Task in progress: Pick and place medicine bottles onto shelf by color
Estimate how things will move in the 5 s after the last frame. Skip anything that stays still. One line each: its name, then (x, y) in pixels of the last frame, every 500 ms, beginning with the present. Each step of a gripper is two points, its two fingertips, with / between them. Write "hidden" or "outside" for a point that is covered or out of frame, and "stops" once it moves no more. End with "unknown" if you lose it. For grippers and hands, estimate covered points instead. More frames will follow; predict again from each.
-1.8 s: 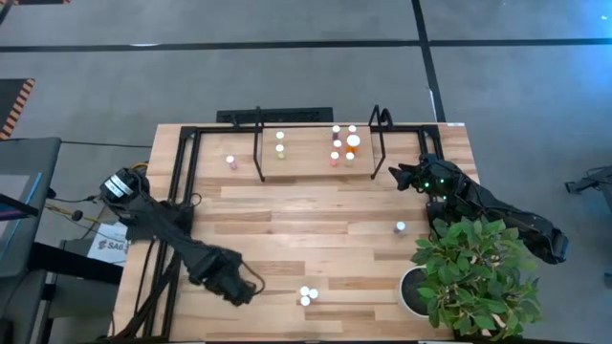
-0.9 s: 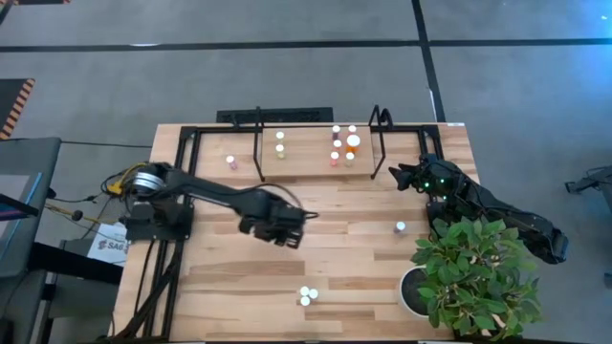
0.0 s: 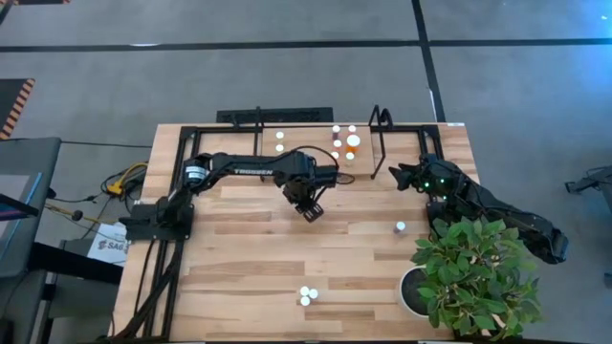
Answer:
robot's left gripper: (297, 203)/(301, 208) (294, 198)/(297, 203) (293, 200)/(297, 205) (293, 201)/(297, 205) (293, 198)/(300, 205) (293, 186)/(306, 199) (293, 190)/(309, 201) (287, 192)/(303, 200) (289, 196)/(303, 205) (292, 197)/(307, 207) (294, 197)/(305, 205)

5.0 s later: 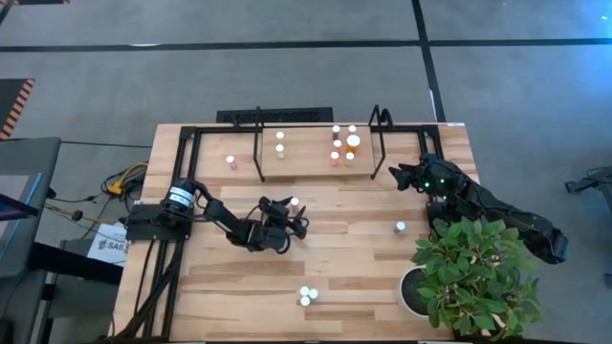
coral medicine bottle with white cap: (295, 205) (297, 207) (297, 206) (299, 192) (301, 178) (303, 166) (299, 161) (297, 161) (300, 161) (301, 161) hidden
robot's left gripper: (294, 197)/(305, 205) (299, 201)/(304, 205) (299, 200)/(303, 204) (303, 197)/(307, 200) (306, 173)/(310, 176) (304, 160)/(308, 163) (300, 155)/(304, 157) (298, 156)/(302, 158) (296, 156)/(305, 159) (301, 154)/(311, 158) (306, 147)/(317, 153)

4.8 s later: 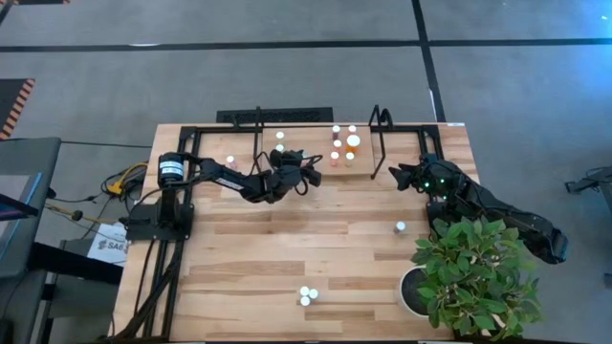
robot's left gripper: (304, 150)/(314, 155) (309, 143)/(320, 148) (310, 140)/(319, 147) (298, 149)/(307, 155) (294, 149)/(304, 154) (297, 155)/(307, 161) (298, 156)/(308, 161) (298, 155)/(307, 160) (300, 156)/(305, 159) (300, 145)/(305, 148) (296, 139)/(301, 142)

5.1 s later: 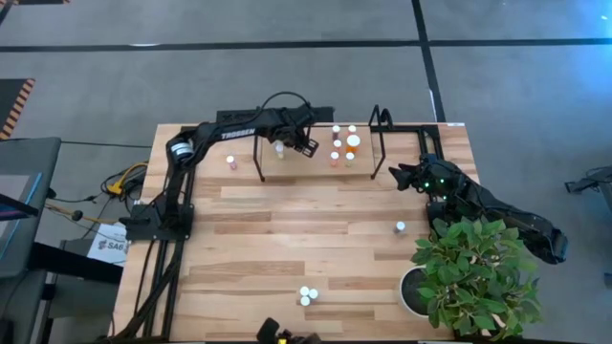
robot's left gripper: (296, 140)/(301, 143) (293, 136)/(298, 139) (293, 137)/(299, 140) (293, 128)/(303, 134) (278, 116)/(290, 123) (239, 125)/(250, 129) (215, 165)/(225, 159) (220, 172)/(223, 161) (229, 167)/(232, 157) stops

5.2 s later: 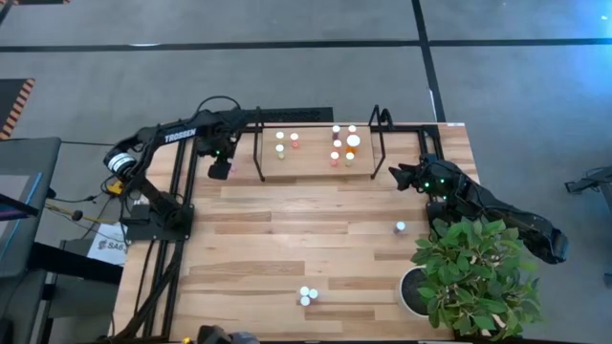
pink medicine bottle with white cap: (231, 162) (231, 164) hidden hidden hidden hidden hidden hidden hidden (288, 159) (287, 161)
robot's left gripper: (229, 169)/(231, 160) (229, 168)/(232, 161) (229, 164)/(232, 159) (224, 124)/(227, 120) (241, 107)/(246, 103) (268, 128)/(274, 126) (287, 149)/(293, 148) (290, 163)/(296, 162) (287, 163)/(292, 161) stops

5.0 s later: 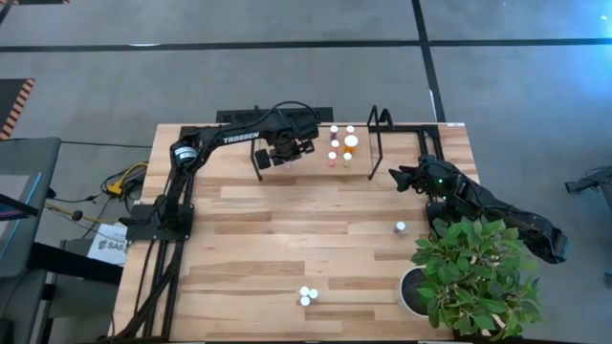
robot's left gripper: (284, 161)/(289, 159) (282, 158)/(293, 155) (283, 153)/(300, 150) (296, 195)/(314, 195) (286, 248)/(304, 256) (287, 283)/(303, 295) (288, 303)/(304, 313) (295, 300)/(313, 306) (295, 301)/(312, 306) (296, 297)/(314, 302) (298, 297)/(309, 300)

